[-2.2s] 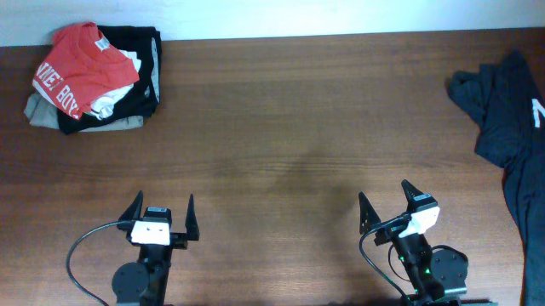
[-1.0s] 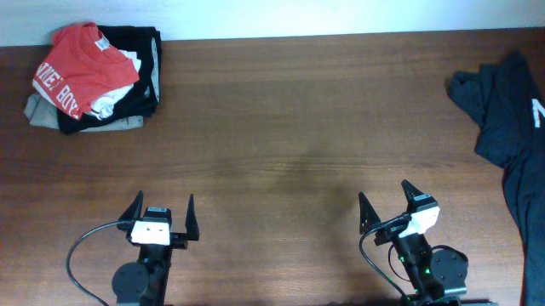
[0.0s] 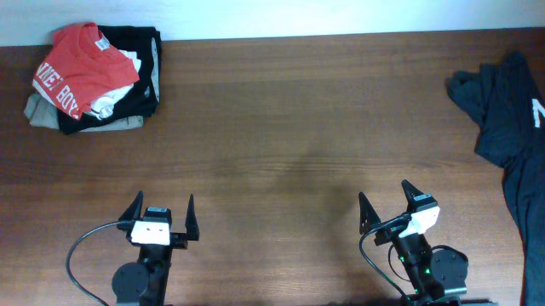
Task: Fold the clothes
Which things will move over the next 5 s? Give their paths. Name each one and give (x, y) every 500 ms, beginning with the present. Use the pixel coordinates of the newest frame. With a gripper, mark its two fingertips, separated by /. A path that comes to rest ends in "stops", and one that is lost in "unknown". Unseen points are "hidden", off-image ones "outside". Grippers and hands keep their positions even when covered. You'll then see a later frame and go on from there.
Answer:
dark green Nike t-shirt: (516, 140) (516, 140) (516, 140) (516, 140) (516, 140) (516, 140) (516, 139) (433, 148) (330, 160) (300, 163) (300, 163)
robot's left gripper: (143, 192)/(190, 195) (143, 192)/(190, 195) (143, 192)/(190, 195) (143, 192)/(190, 195) (142, 192)/(189, 195) (142, 192)/(189, 195) (142, 192)/(189, 195) (142, 192)/(189, 195) (142, 192)/(189, 195) (142, 192)/(189, 195) (172, 159)/(216, 181)
robot's right gripper: (362, 193)/(402, 181) (362, 193)/(402, 181) (352, 200)/(389, 182) (409, 149)/(464, 150) (476, 103)/(523, 113) (478, 140)/(511, 150) (488, 143)/(488, 143) (418, 56)/(418, 56) (219, 125)/(242, 113) (343, 115)/(380, 124) (351, 115)/(388, 124)

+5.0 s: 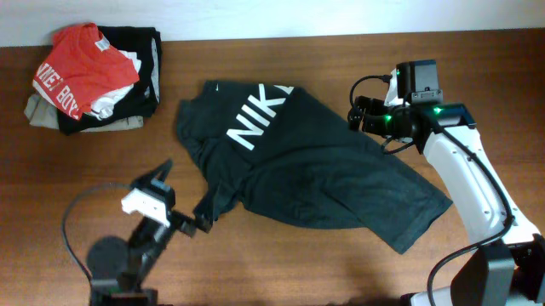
dark green Nike t-shirt: (300, 163) (300, 163) (300, 163) (300, 163) (279, 170) (265, 174) (260, 175) (260, 176) (260, 173) (260, 167) (268, 165)
robot's left gripper: (172, 159)/(216, 181) (208, 160)/(246, 174) (208, 187)/(237, 192) (215, 198)/(222, 199) (177, 189)/(177, 189) (151, 189)/(151, 189) (160, 183)/(160, 183) (164, 181)/(164, 181) (156, 167)/(156, 167) (104, 147)/(104, 147) (143, 155)/(143, 155)
robot's right gripper: (351, 115)/(388, 124) (351, 115)/(388, 124) (351, 114)/(388, 124) (351, 114)/(388, 124) (350, 114)/(388, 124) (358, 172)/(398, 187) (343, 255)/(382, 277) (348, 264)/(369, 277) (356, 226)/(356, 226) (397, 149)/(398, 149) (332, 128)/(372, 135)

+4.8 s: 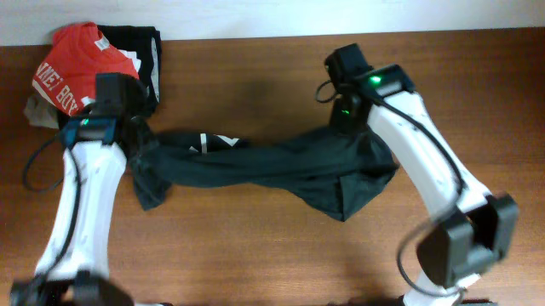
dark green Nike t-shirt: (268, 166) (268, 165) (268, 165) (268, 164) (266, 161) (250, 170) (267, 168) (304, 159) (304, 161) (303, 160) (299, 157)
robot's left gripper: (130, 149)/(130, 149) (143, 155)/(143, 155) (143, 155)/(143, 155) (143, 155)/(143, 155) (131, 142)/(131, 142) (35, 132)/(35, 132) (70, 42)/(70, 42) (162, 82)/(200, 74) (204, 106)/(204, 106) (183, 102)/(184, 102) (151, 57)/(195, 55)
robot's right gripper: (352, 128)/(357, 130) (332, 136)/(357, 137) (332, 152)/(352, 153) (342, 156)/(348, 156) (362, 129)/(362, 129) (459, 86)/(459, 86) (481, 41)/(481, 41) (423, 56)/(465, 73) (385, 101)/(423, 115) (366, 108)/(401, 119) (369, 116)/(405, 126)

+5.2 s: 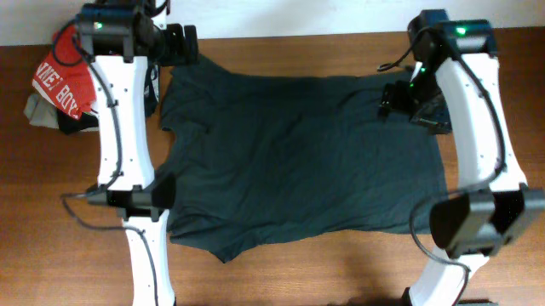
dark green Nike t-shirt: (298, 156) (298, 156) (293, 157) (286, 162) (286, 162) (293, 164) stops
robot's left gripper: (150, 55)/(196, 51) (190, 138)/(196, 137) (173, 173)/(173, 173) (158, 161)/(158, 161) (203, 215)/(203, 215) (197, 230)/(198, 230) (194, 200)/(195, 200) (208, 293)/(246, 292) (205, 288)/(245, 276) (208, 282)/(229, 277) (217, 267)/(242, 261)
robot's right gripper: (386, 121)/(428, 132) (398, 128)/(402, 129) (406, 167)/(406, 167) (405, 170)/(406, 170) (405, 183)/(405, 183) (436, 195)/(436, 195) (478, 172)/(482, 177) (448, 148)/(480, 178) stops

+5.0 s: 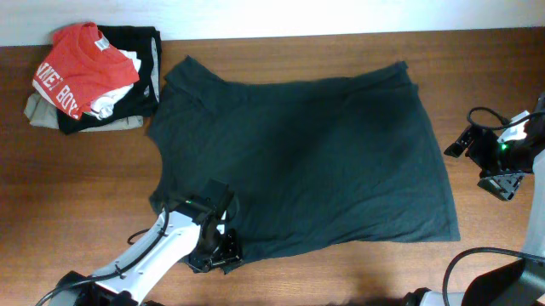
dark green Nike t-shirt: (295, 164) (295, 164) (295, 164) (295, 165) (295, 165) (295, 165) (297, 157) (295, 144) (291, 133) stops
robot's left gripper: (217, 267)/(242, 261) (218, 265)/(240, 260) (224, 267)/(227, 266) (218, 262)/(218, 262) (216, 260)/(218, 259) (216, 260)/(218, 260) (217, 247)/(217, 247) (208, 166)/(208, 166) (180, 148)/(208, 141) (204, 109)/(238, 107) (204, 110)/(227, 99)
robot's right gripper: (446, 152)/(478, 182) (445, 154)/(479, 183) (452, 164)/(470, 179) (450, 201)/(472, 223) (435, 239)/(447, 260) (439, 237)/(450, 257) (464, 230)/(465, 230) (447, 154)/(447, 154) (443, 129)/(454, 141) (432, 106)/(465, 132) (385, 115)/(421, 133)

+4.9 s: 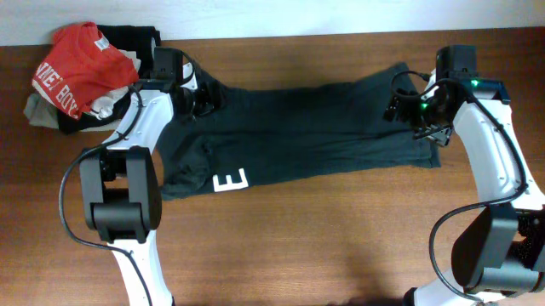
dark green Nike t-shirt: (291, 133) (291, 133) (291, 133) (291, 133) (291, 133) (291, 133) (291, 133) (291, 135) (291, 143) (288, 153) (286, 155)
robot's left gripper: (203, 110)/(229, 99) (206, 113)/(229, 100) (212, 106)/(224, 99) (216, 97)/(216, 97) (215, 108)/(215, 108) (215, 109)/(215, 109) (214, 110)/(214, 110) (213, 108)/(213, 108) (195, 143)/(195, 143) (196, 184)/(196, 184) (175, 177)/(195, 171)
robot's right gripper: (385, 115)/(421, 132) (387, 119)/(423, 136) (388, 120)/(425, 137) (389, 74)/(426, 85) (380, 57)/(414, 64) (378, 67)/(407, 73) (380, 65)/(404, 70) (398, 67)/(398, 67) (425, 76)/(425, 76) (432, 110)/(432, 110) (413, 121)/(439, 126)

